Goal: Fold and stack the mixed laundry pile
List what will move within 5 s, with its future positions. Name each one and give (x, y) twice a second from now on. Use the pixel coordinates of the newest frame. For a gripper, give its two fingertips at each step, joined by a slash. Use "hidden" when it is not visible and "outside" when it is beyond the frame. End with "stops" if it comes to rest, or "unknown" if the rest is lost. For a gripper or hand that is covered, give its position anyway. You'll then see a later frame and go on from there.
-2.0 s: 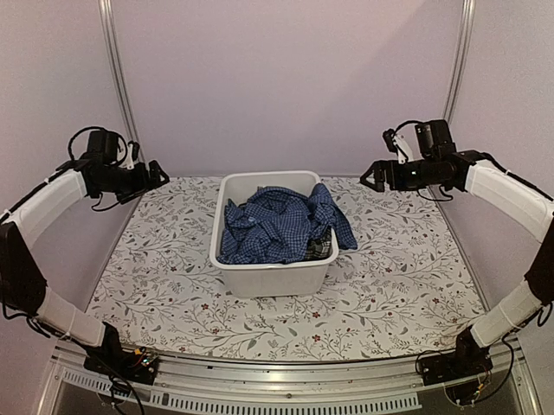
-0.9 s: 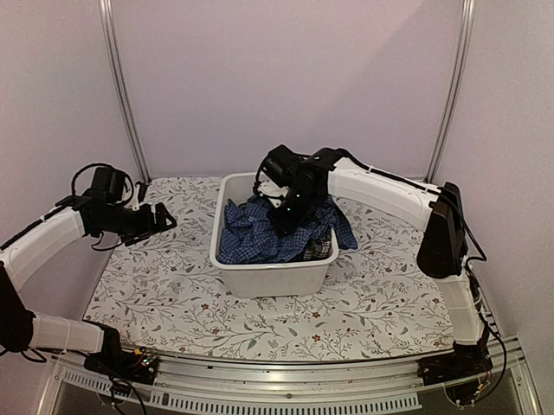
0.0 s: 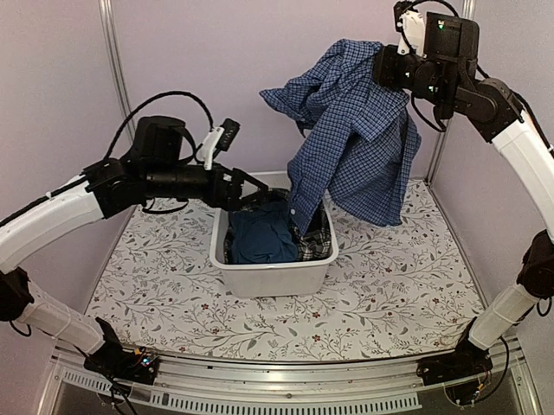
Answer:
blue checked shirt: (351, 130) (426, 154) (480, 173) (447, 176) (386, 173) (310, 195) (305, 264) (305, 264) (311, 265) (330, 229) (335, 172)
white laundry basket: (274, 235) (269, 234) (252, 232) (177, 227) (131, 223) stops
robot's left gripper: (244, 182)/(267, 190) (367, 230)/(389, 254) (329, 220)/(357, 232) (196, 213)/(225, 221) (226, 175)/(256, 182) (226, 173)/(257, 177) (231, 207)/(260, 212) (255, 246)/(281, 258) (262, 248)/(263, 248) (265, 164)/(265, 164) (251, 83)/(251, 83)
robot's right gripper: (377, 58)/(378, 58) (491, 70)/(492, 70) (486, 77)/(487, 78) (463, 84)/(464, 84) (382, 98)/(383, 98) (370, 141)/(397, 146) (338, 203)/(360, 204) (309, 250)/(330, 245) (344, 275)/(356, 271) (381, 183)/(381, 183) (363, 83)/(363, 83)

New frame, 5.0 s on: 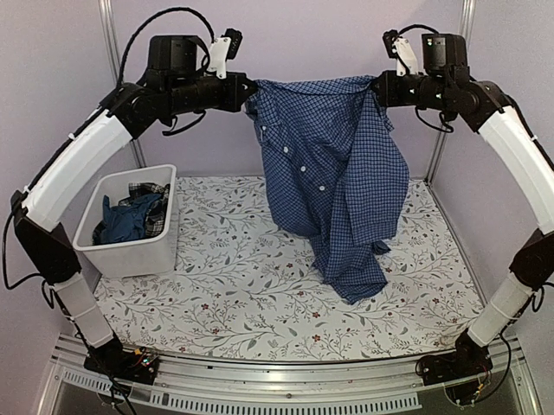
blue checked shirt: (338, 173) (291, 154) (373, 137) (318, 226) (313, 242) (313, 242) (313, 242) (313, 240) (309, 234) (311, 236) (313, 236)
robot's left gripper: (254, 88)/(254, 88) (236, 65)/(236, 65) (279, 74)/(279, 74) (198, 159)/(225, 152) (221, 226)/(243, 228) (221, 259)/(243, 260) (222, 273)/(247, 275) (212, 275)/(224, 276) (212, 210)/(216, 210) (204, 250)/(225, 248) (219, 282)/(242, 279)
robot's right gripper: (369, 87)/(370, 87) (369, 65)/(370, 65) (410, 32)/(411, 32) (252, 192)/(265, 189) (335, 216)/(349, 215) (351, 286)/(366, 278) (363, 286)/(367, 283) (366, 265)/(367, 265) (381, 205)/(381, 205) (374, 199)/(375, 199) (375, 198)/(376, 198)

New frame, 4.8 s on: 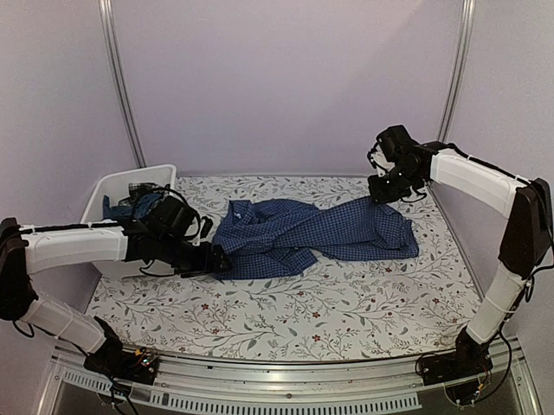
blue checked shirt: (312, 236) (315, 235) (319, 234) (309, 222) (305, 230) (303, 238) (303, 238) (303, 238) (302, 238) (302, 237) (310, 235)
robot's left gripper: (210, 271)/(232, 268) (215, 288)/(241, 284) (229, 262)/(243, 257) (243, 192)/(243, 192) (221, 263)/(221, 263) (220, 264)/(220, 264) (222, 261)/(222, 261) (223, 261)/(223, 261) (217, 264)/(221, 264) (201, 268)/(217, 266) (200, 271)/(219, 267)
robot's right gripper: (375, 199)/(375, 199) (377, 197)/(377, 197) (380, 194)/(381, 194) (388, 167)/(390, 167) (351, 211)/(367, 207) (354, 210)/(367, 213) (349, 221)/(361, 226) (344, 215)/(349, 219) (343, 224)/(351, 229) (348, 216)/(349, 216) (382, 186)/(382, 187)

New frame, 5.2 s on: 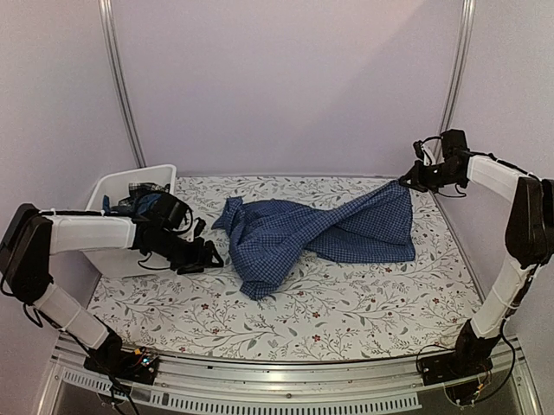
blue checked shirt: (317, 233) (313, 239) (313, 239) (314, 234) (315, 226) (313, 230) (313, 230) (319, 222) (319, 190) (316, 154) (319, 194)
robot's left gripper: (204, 269)/(223, 264) (219, 287)/(234, 292) (243, 259)/(264, 263) (240, 229)/(240, 229) (233, 175)/(233, 175) (213, 197)/(230, 192) (249, 254)/(277, 264) (247, 256)/(248, 256) (208, 103)/(208, 103) (164, 19)/(164, 19) (214, 78)/(214, 78)
robot's right gripper: (398, 183)/(399, 183) (397, 195)/(398, 195) (398, 195)/(399, 195) (408, 186)/(408, 186) (401, 173)/(402, 173) (389, 190)/(390, 190) (389, 193)/(390, 193) (392, 191)/(392, 192) (418, 112)/(418, 112) (447, 56)/(447, 56) (406, 107)/(406, 107)

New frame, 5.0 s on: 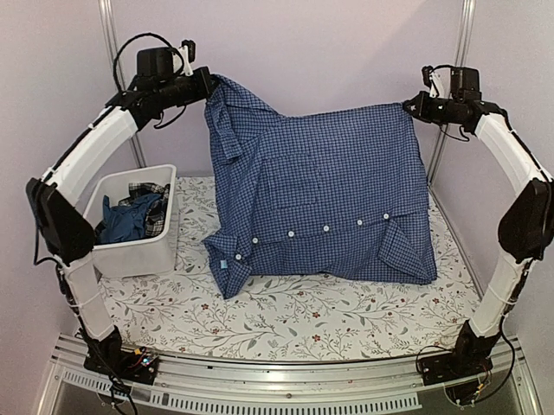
blue checked shirt: (319, 194) (301, 103) (289, 198) (290, 232) (296, 247) (303, 260) (308, 270) (310, 276) (312, 282) stops
robot's left gripper: (216, 80)/(216, 80) outside (214, 196)/(214, 196) (207, 241)/(207, 241) (204, 253)/(223, 266) (258, 226)/(281, 228) (265, 249)/(272, 250) (202, 273)/(202, 273) (202, 238)/(222, 236) (256, 238)/(276, 244) (195, 233)/(204, 235)
robot's right gripper: (404, 106)/(404, 106) (418, 25)/(418, 25) (393, 193)/(393, 193) (399, 218)/(400, 218) (392, 215)/(408, 226) (357, 190)/(370, 196) (328, 216)/(340, 219) (361, 243)/(374, 248) (374, 233)/(392, 242) (366, 228)/(383, 233) (368, 222)/(384, 224)

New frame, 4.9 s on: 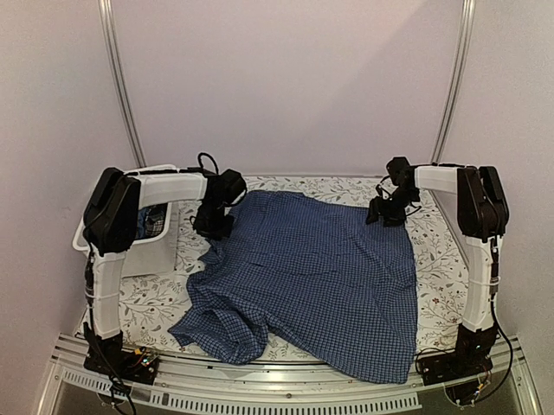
blue checked shirt: (312, 284) (311, 280) (310, 276) (309, 270) (307, 254) (305, 242) stops
robot's left gripper: (212, 238)/(216, 239) (195, 219)/(216, 220) (241, 226)/(260, 229) (229, 237)/(247, 241) (229, 226)/(245, 226) (223, 200)/(245, 195) (201, 222)/(222, 215) (200, 249)/(222, 241) (202, 251)/(223, 243) (202, 263)/(224, 256) (212, 280)/(232, 274)
robot's right gripper: (368, 223)/(384, 226) (374, 204)/(390, 206) (378, 202)/(395, 207) (373, 244)/(388, 247) (367, 208)/(380, 210) (377, 199)/(395, 204) (379, 231)/(396, 234) (399, 281)/(414, 289) (406, 286)/(418, 294) (410, 286)/(411, 286) (411, 284)/(412, 284)

